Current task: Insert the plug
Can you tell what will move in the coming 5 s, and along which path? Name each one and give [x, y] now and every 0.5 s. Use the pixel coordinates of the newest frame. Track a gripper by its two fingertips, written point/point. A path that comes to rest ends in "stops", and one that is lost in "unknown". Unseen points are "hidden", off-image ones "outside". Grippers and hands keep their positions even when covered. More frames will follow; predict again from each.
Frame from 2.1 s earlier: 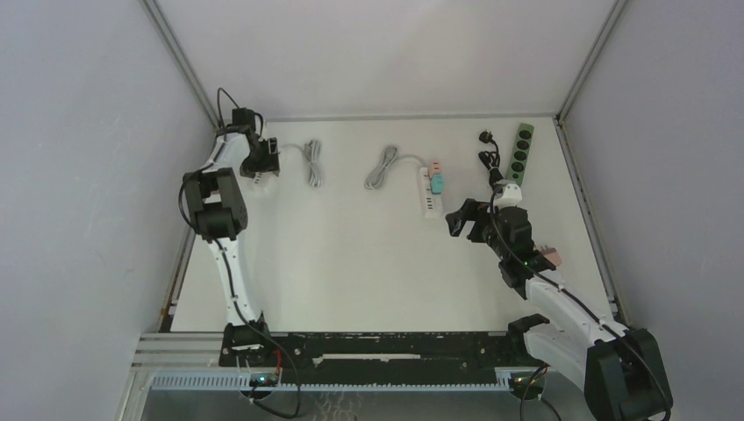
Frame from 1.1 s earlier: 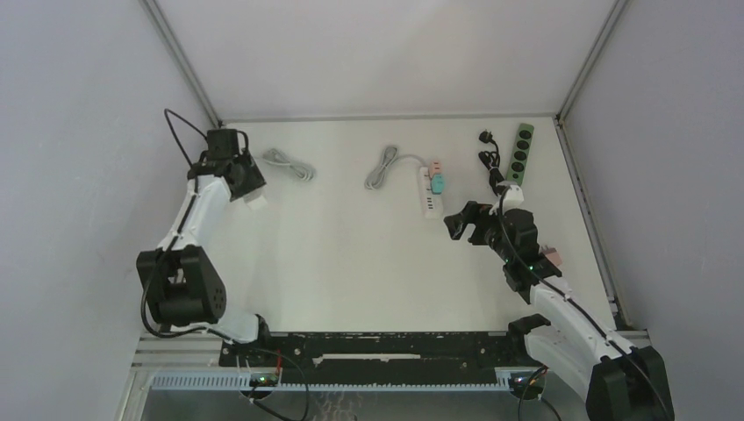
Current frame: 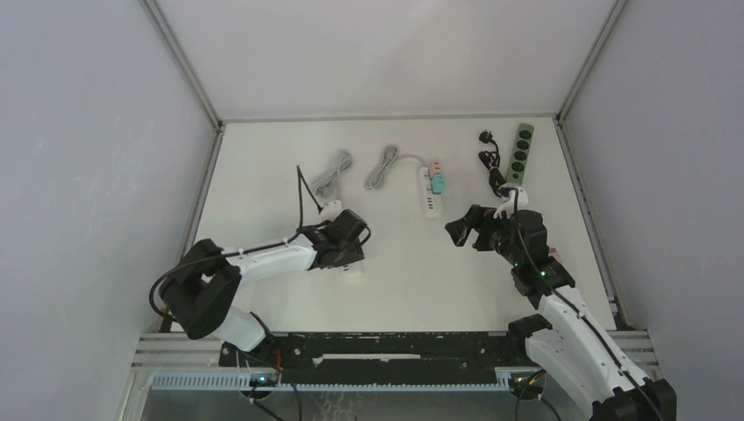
white power strip: [348, 250] [368, 262] [383, 266] stops
white power strip with pink and teal plugs: [430, 192] [431, 192] [432, 191] [445, 187] stops
pink plug adapter: hidden hidden hidden hidden hidden [529, 252] [529, 252] [525, 251] [501, 244] stops
robot's left gripper: [342, 259]/[358, 254] [366, 269]/[382, 265] [380, 276]/[405, 271] [367, 254]/[399, 250] [302, 222]/[336, 220] [266, 214]/[303, 214] [258, 217]/[296, 216] stops
robot's right gripper: [448, 224]/[474, 225] [450, 233]/[477, 234] [456, 231]/[485, 234] [462, 233]/[492, 238] [485, 228]/[516, 239] [509, 233]/[538, 252] [519, 231]/[545, 252] [506, 231]/[532, 249] [484, 233]/[512, 246] [490, 234]/[515, 249] [489, 238]/[510, 251]

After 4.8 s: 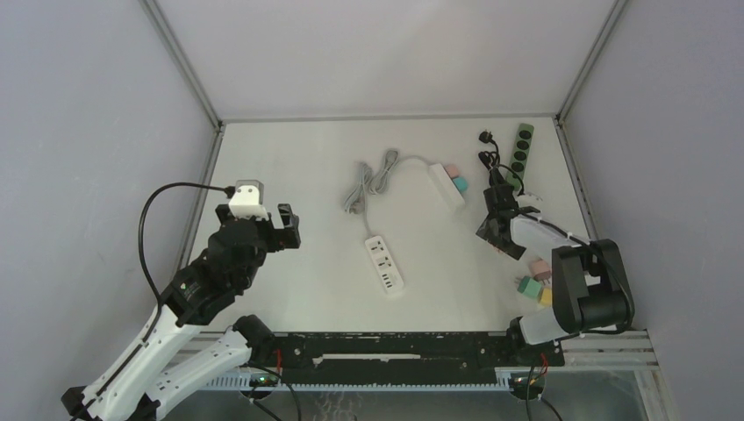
pink plug adapter: [500, 244] [499, 243] hidden hidden [409, 242] [392, 251] [385, 254] [384, 254] [385, 252] [377, 239] [370, 232]
robot's left gripper: [257, 217]/[296, 216] [255, 217]/[293, 216] [261, 216]/[298, 215] [284, 222]/[318, 220] [306, 228]/[335, 226] [352, 235]/[372, 234] [374, 244]/[385, 243] [383, 248]/[388, 248] [383, 246]/[386, 246] [372, 233]/[374, 233] [364, 225]/[366, 225]
robot's right gripper: [489, 238]/[512, 252] [491, 239]/[504, 247] [473, 236]/[488, 240] [438, 240]/[453, 237] [406, 249]/[418, 240] [391, 263]/[399, 249] [385, 265]/[390, 249] [384, 265]/[389, 248] [383, 267]/[393, 240] [384, 252]/[404, 228] [376, 230]/[394, 222]

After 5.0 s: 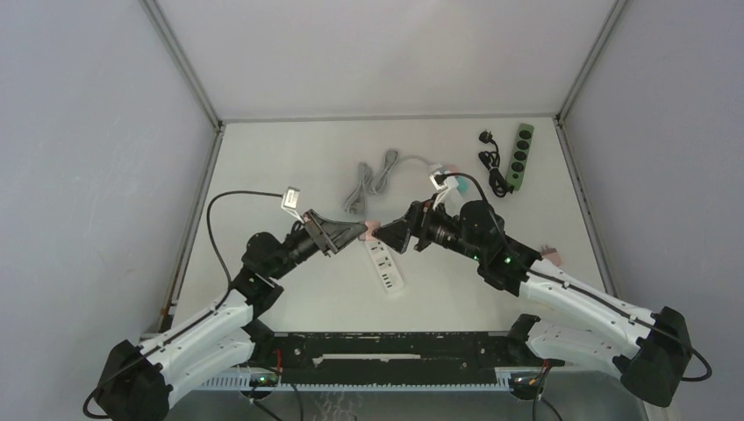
pink plug adapter: [370, 231] [367, 229] [366, 228] [368, 229] [384, 221] [392, 220] [394, 223] [392, 229] [390, 235] stops
robot's left gripper: [364, 225]/[365, 225] [361, 221]/[361, 222] [362, 221]/[361, 222] [363, 222]/[362, 223] [351, 224]/[359, 223] [343, 245]/[358, 238] [353, 247]/[367, 240] [363, 249]/[373, 244] [371, 249]/[375, 246] stops
robot's right gripper: [375, 230]/[392, 223] [367, 229]/[377, 224] [366, 228]/[371, 225] [367, 230]/[370, 228] [383, 224]/[386, 222] [392, 223]/[398, 222] [393, 223]/[400, 222] [386, 232]/[394, 229] [380, 237]/[388, 234] [387, 240]/[395, 237] [385, 240]/[393, 236]

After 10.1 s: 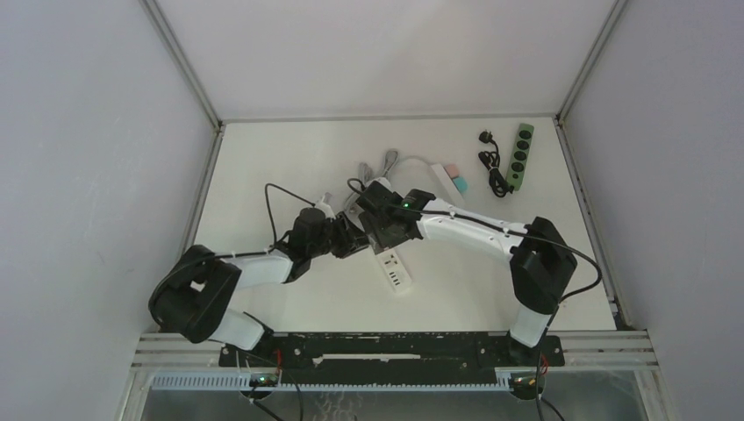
pink plug adapter: hidden hidden hidden hidden [550, 258] [547, 256] [541, 252] [541, 251] [544, 251] [527, 238] [478, 232]
robot's left gripper: [368, 243]/[374, 239] [335, 240]/[351, 233] [288, 228]/[317, 223] [251, 222]/[287, 220] [245, 225]/[282, 222] [245, 225]/[282, 222] [245, 225]/[282, 223] [245, 225]/[282, 223] [245, 225]/[282, 223] [244, 225]/[281, 222] [258, 224]/[294, 224]
robot's right gripper: [380, 247]/[401, 236] [406, 249]/[435, 238] [456, 244]/[491, 244] [519, 236]/[550, 256] [554, 240]/[575, 268] [542, 245]/[561, 268] [531, 244]/[547, 261] [538, 242]/[554, 262] [542, 244]/[553, 258] [525, 230]/[538, 242] [473, 222]/[489, 228]

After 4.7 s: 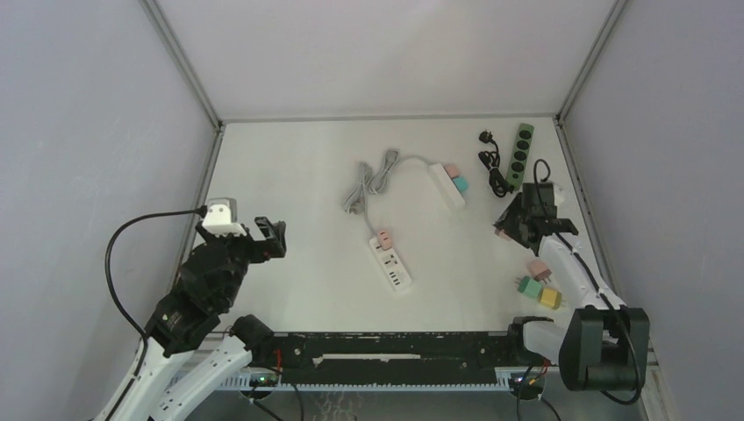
pink plug adapter: [505, 233] [454, 232] [416, 236] [397, 241] [389, 245] [387, 247] [387, 248] [381, 247] [367, 247] [362, 254] [366, 257]
robot's left gripper: [245, 224]/[282, 221] [270, 226]/[305, 226] [308, 232]/[339, 236] [337, 227]/[364, 232] [359, 232]/[379, 237] [372, 240]/[386, 244] [382, 247]/[387, 249] [374, 245]/[379, 249] [360, 245]/[363, 253] [358, 251]/[359, 261] [362, 254]/[363, 265]
robot's right gripper: [499, 224]/[514, 234] [447, 223]/[464, 224] [410, 238]/[424, 228] [389, 248]/[398, 231] [380, 253]/[386, 234] [379, 255]/[384, 235] [379, 256]/[384, 236] [381, 262]/[388, 234] [391, 273]/[395, 241] [383, 274]/[385, 242] [375, 274]/[375, 246]

